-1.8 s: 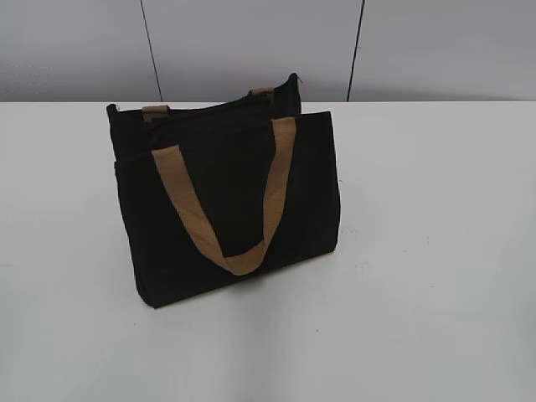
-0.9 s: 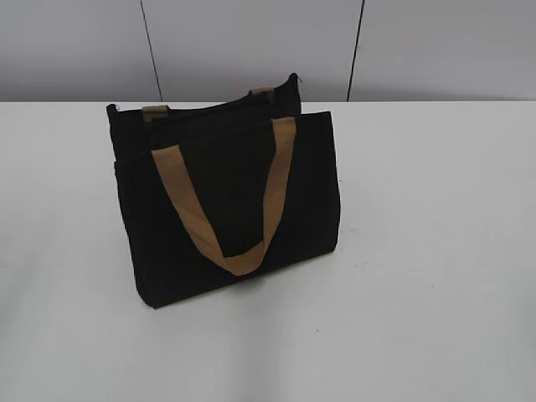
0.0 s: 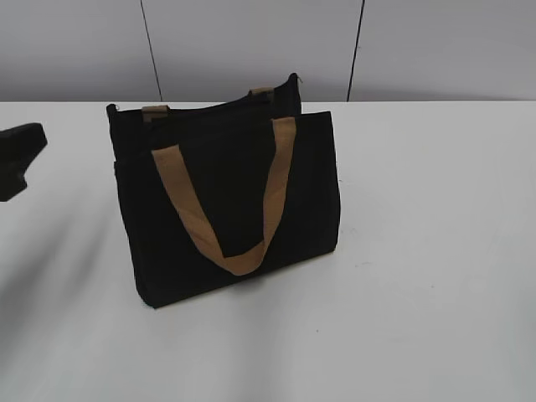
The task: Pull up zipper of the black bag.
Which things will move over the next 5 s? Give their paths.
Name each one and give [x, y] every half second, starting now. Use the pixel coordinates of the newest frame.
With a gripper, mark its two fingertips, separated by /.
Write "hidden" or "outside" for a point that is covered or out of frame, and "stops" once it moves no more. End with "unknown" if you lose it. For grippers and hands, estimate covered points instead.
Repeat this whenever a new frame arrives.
metal zipper pull with ring: hidden hidden hidden hidden hidden [80, 131] [94, 136] [108, 131] [113, 120] stops
robot's left gripper: outside/[40, 135] [88, 200]/[119, 212] [116, 215]/[143, 230] [128, 212]/[152, 224] [140, 215]/[148, 218] [120, 185]/[122, 186] [70, 106]/[72, 106] [65, 84]/[67, 84] [67, 76]/[69, 76] [77, 65]/[78, 65] [77, 66]/[79, 67]
robot's right gripper: outside outside outside outside outside outside outside outside outside [397, 239]/[413, 209] [222, 167]/[235, 138]

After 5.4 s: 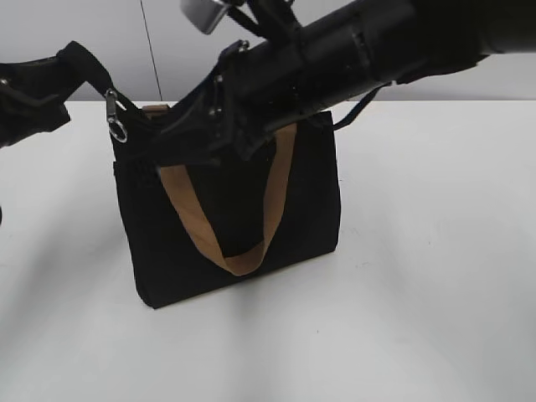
metal zipper pull with ring: [116, 117] [114, 117] [115, 115] [117, 113] [119, 111] [120, 108] [118, 109] [112, 109] [142, 116] [195, 109] [261, 99]
robot's left gripper: [77, 67]/[79, 67] [77, 67]/[79, 67] [77, 67]/[79, 68] [77, 68]/[79, 68] [78, 70]/[80, 71] [79, 77]/[81, 78] [80, 106]/[82, 106] [72, 152]/[74, 152] [68, 170]/[69, 170] [61, 189]/[63, 189] [61, 190]/[62, 190]
robot's right gripper: [147, 152]/[161, 125] [115, 150]/[133, 128] [97, 153]/[114, 137] [103, 145]/[121, 129] [113, 135]/[113, 135] [113, 135]/[124, 128] [115, 130]/[115, 130] [119, 115]/[119, 115] [160, 125]/[160, 125] [213, 103]/[213, 103] [286, 98]/[286, 98]

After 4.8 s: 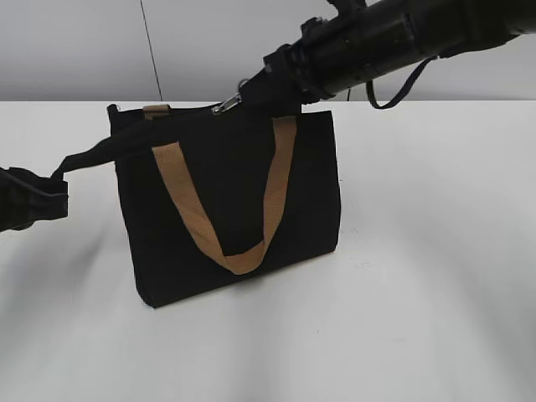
metal zipper pull with ring: [232, 100] [290, 99] [284, 103] [279, 107] stops
robot's left gripper: [61, 190]/[62, 190] [61, 190]/[62, 190] [39, 197]/[65, 200] outside/[31, 212] outside outside outside stops
robot's right gripper: [247, 96]/[247, 96] [302, 102]/[302, 102] [304, 88]/[318, 86] [337, 103]/[353, 97] [404, 157]/[420, 143] outside outside stops

